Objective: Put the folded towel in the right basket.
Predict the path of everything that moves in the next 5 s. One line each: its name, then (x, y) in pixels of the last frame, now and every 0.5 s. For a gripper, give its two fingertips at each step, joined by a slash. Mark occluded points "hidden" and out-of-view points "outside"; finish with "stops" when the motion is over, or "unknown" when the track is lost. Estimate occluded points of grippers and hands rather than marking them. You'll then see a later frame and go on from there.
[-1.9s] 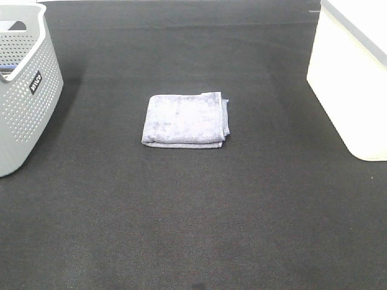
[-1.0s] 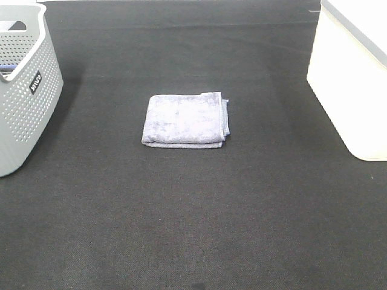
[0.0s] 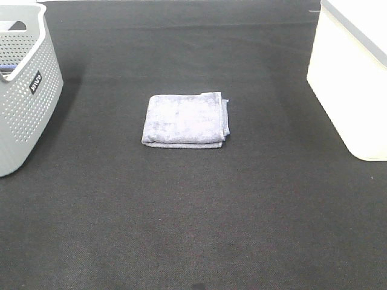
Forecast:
black robot gripper: outside outside outside outside outside outside outside (262, 40)/(298, 43) (233, 76)/(262, 87) (215, 101)/(235, 112) (206, 117)/(215, 122)

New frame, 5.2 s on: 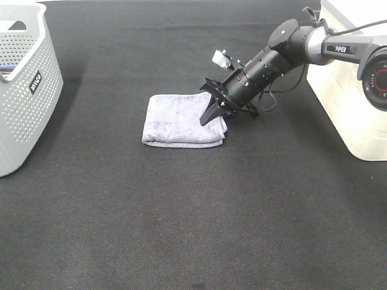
folded lavender towel: (185, 120) (236, 68) (287, 16) (357, 7) (380, 29) hidden hidden hidden hidden hidden hidden

